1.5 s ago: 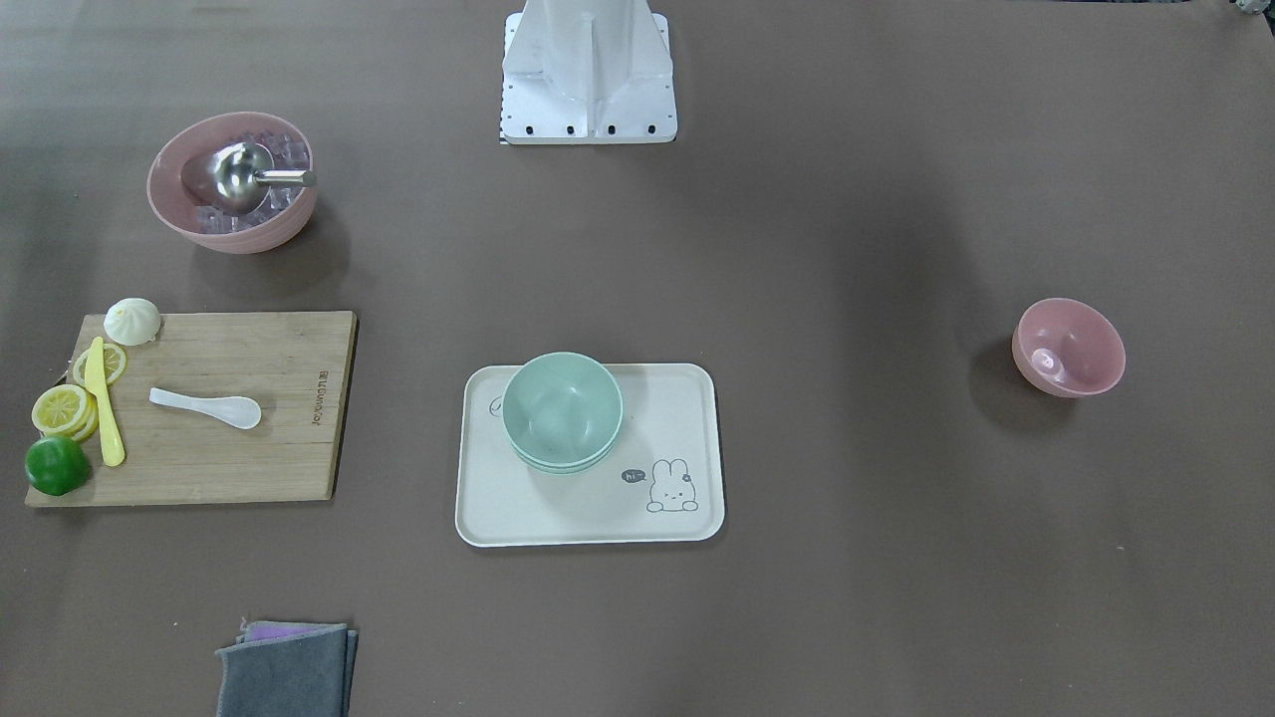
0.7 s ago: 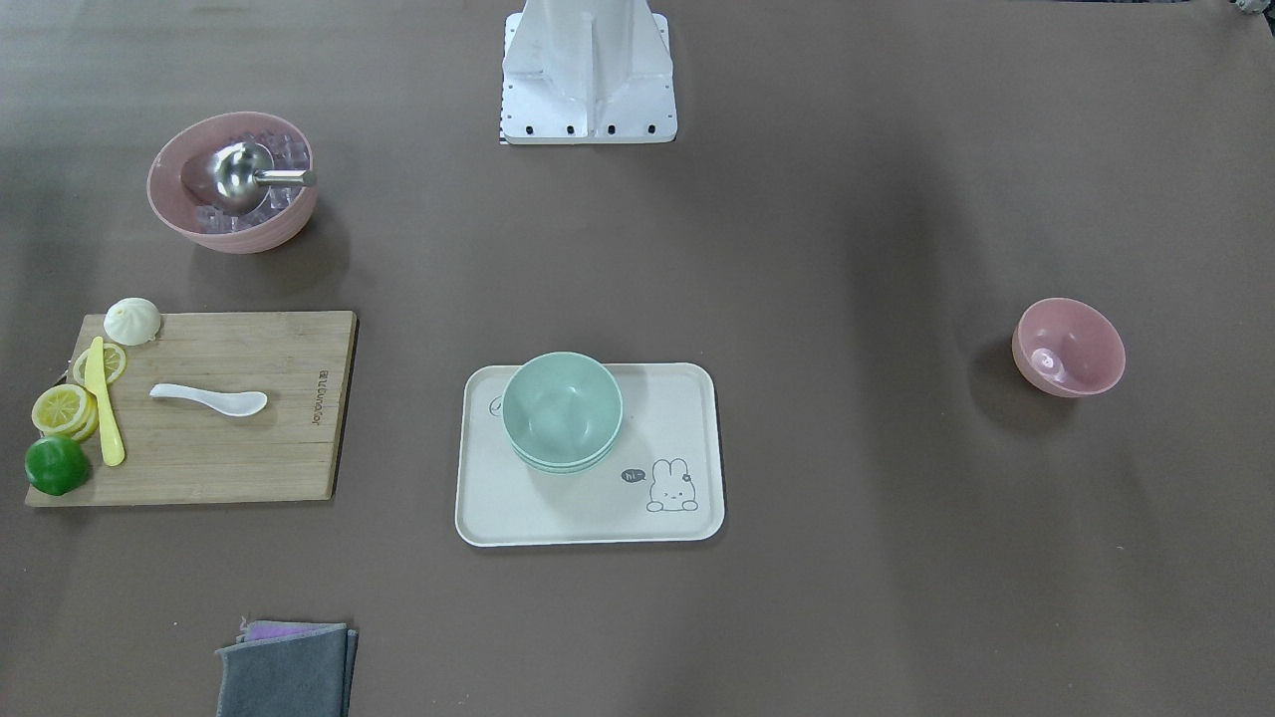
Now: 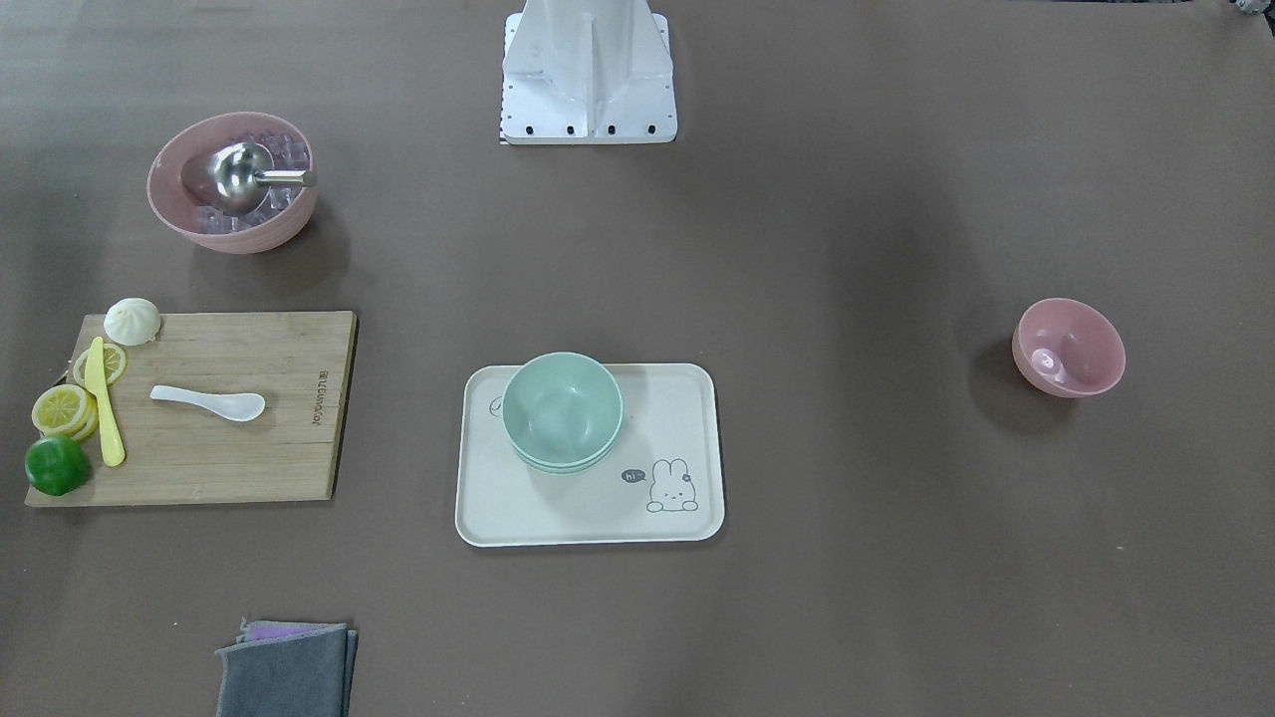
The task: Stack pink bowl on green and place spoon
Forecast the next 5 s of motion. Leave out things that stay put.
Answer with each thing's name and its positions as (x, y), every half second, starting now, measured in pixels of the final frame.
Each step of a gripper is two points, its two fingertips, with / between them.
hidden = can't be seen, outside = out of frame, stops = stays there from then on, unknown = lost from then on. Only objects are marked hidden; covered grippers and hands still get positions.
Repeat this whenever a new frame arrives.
small pink bowl: (1068, 347) (1068, 347) (1068, 347) (1068, 347) (1068, 347) (1067, 347) (1046, 349) (913, 362) (780, 376) (651, 383) (555, 389)
robot's left gripper: outside outside outside outside/(1223, 301) (1216, 353)/(1149, 339) (1149, 363)/(1094, 350) (1103, 361)/(1099, 360) (1055, 384)/(1053, 383) (865, 396)/(862, 396) (671, 376)/(668, 375) (609, 390)/(606, 390)
robot's right gripper: outside outside outside outside (5, 339)/outside stops

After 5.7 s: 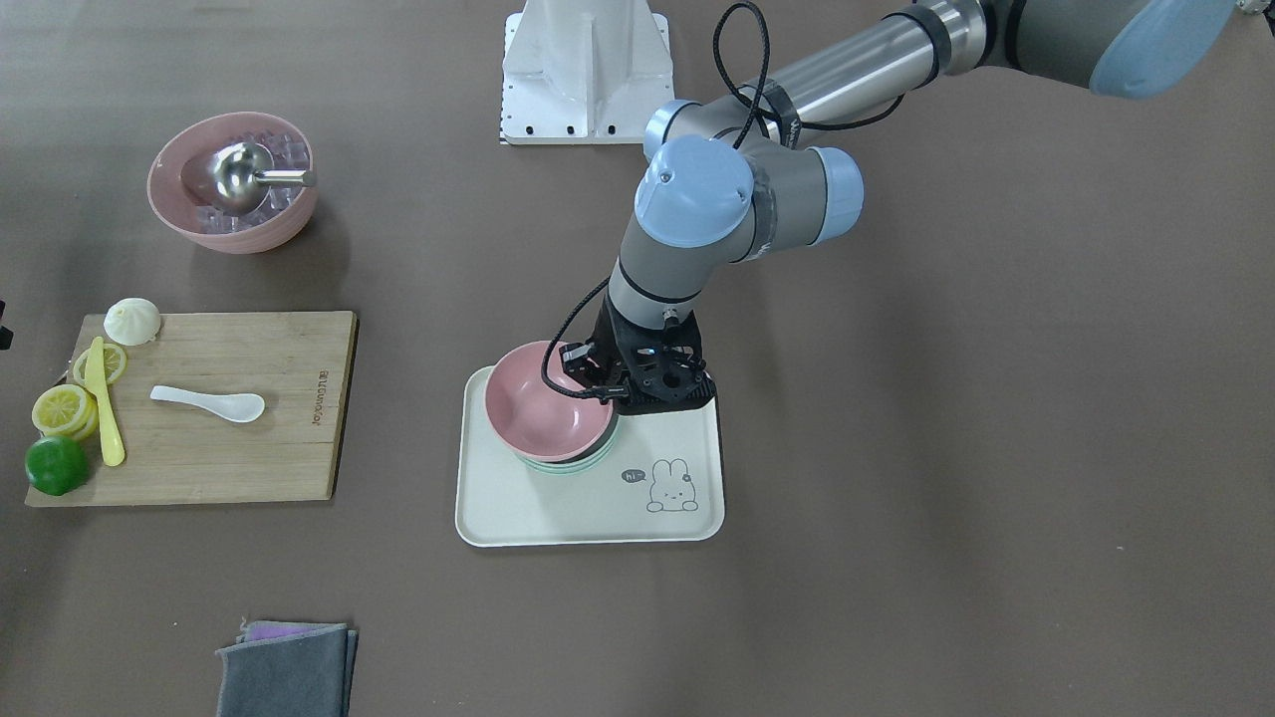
robot's left gripper: (608, 395)/(604, 395) (618, 398)/(615, 398) (620, 398)/(617, 398) (621, 397)/(617, 398) (615, 394)/(612, 394) (623, 390)/(597, 392) (725, 385)/(650, 384) (1011, 394)/(936, 377) (1272, 382)/(1194, 354) outside/(1235, 348) outside/(1235, 347)
robot's right gripper: (11, 343)/outside (11, 343)/outside (11, 343)/outside (11, 343)/outside (11, 343)/outside (11, 343)/outside (15, 348)/outside (76, 371)/outside (174, 400)/(84, 438) (178, 381)/(107, 436) (199, 368)/(150, 421)

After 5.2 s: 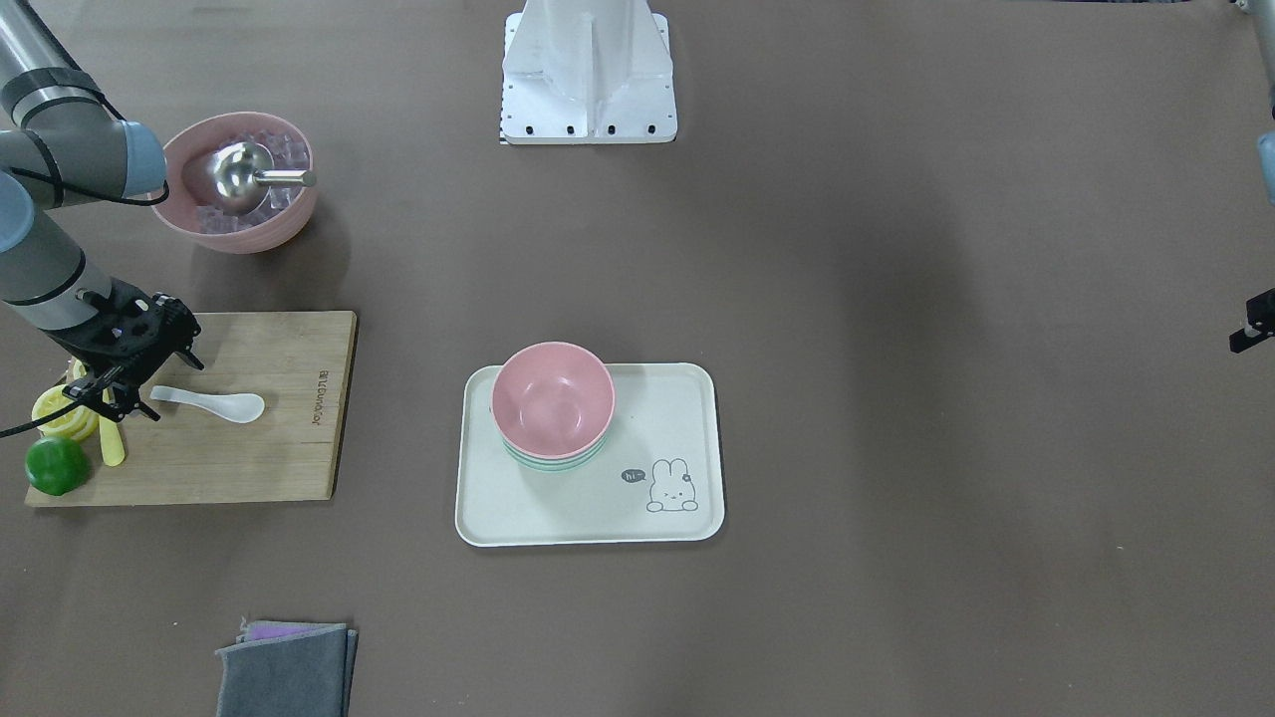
white soup spoon: (215, 404) (217, 405) (218, 406) (262, 411) (364, 407) (490, 383) (510, 383) (528, 384) (546, 384) stops
robot's left gripper: outside/(1235, 347) outside/(1234, 346) outside/(1234, 345) outside/(1234, 345) outside/(1233, 346) outside/(1232, 346) outside/(1233, 347) outside/(1233, 347) outside/(1233, 347) outside/(1244, 341) outside
robot's right gripper: (201, 371)/(156, 419) (198, 386)/(175, 411) (193, 393)/(182, 406) (233, 390)/(221, 400) (368, 373)/(354, 381) (492, 341)/(476, 346) (549, 358)/(533, 361) (549, 362)/(533, 365) (553, 367)/(515, 376) (520, 384)/(437, 400) (281, 456)/(184, 466)

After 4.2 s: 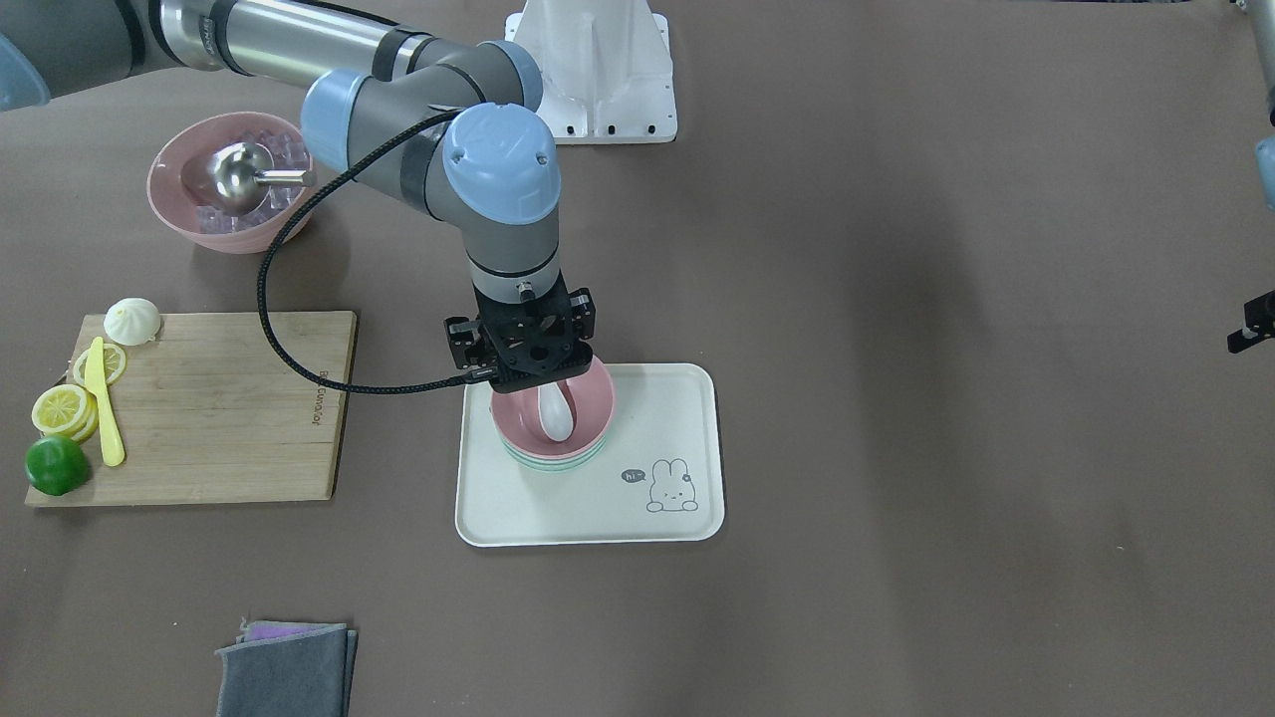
robot's left gripper: outside/(1233, 347) outside/(1272, 335) outside outside outside outside stops
robot's right gripper: (562, 365)/(495, 381) (452, 413)/(365, 425) (174, 469)/(72, 476) outside outside outside outside outside outside stops

